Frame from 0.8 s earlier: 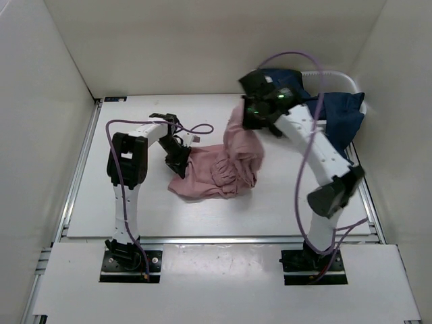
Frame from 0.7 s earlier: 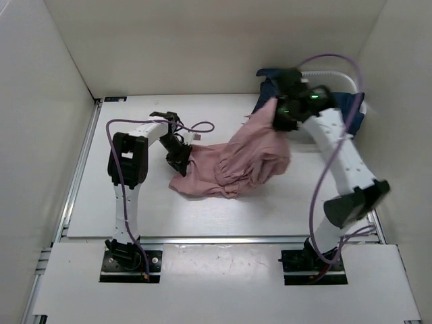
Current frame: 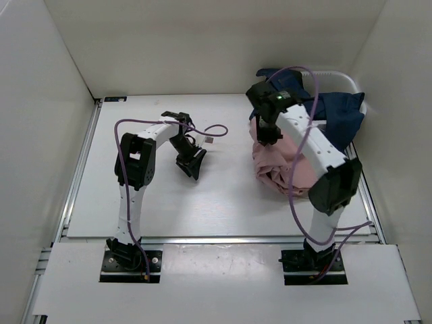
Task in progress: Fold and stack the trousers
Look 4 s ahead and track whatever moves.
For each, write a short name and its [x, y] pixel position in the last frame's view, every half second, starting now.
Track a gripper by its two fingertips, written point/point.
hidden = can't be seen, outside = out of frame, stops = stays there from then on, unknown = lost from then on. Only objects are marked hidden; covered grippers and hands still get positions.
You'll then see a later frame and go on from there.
pink trousers: [285, 163] [283, 163] [266, 163] [263, 164] [254, 165] [229, 167] [216, 169] stops
robot's left gripper: [191, 176]/[198, 179] [191, 176]/[198, 179] [179, 170]/[188, 173] [210, 154]/[219, 163] [207, 171]/[215, 179] [162, 174]/[173, 182] [131, 149]/[149, 156] [80, 144]/[106, 143] [78, 147]/[104, 144]
robot's right gripper: [267, 145]/[267, 145] [271, 142]/[271, 142] [238, 155]/[260, 156] [293, 167]/[314, 177] [279, 172]/[291, 178] [243, 178]/[255, 181] [277, 128]/[299, 137] [321, 138]/[347, 151] [320, 139]/[345, 152]

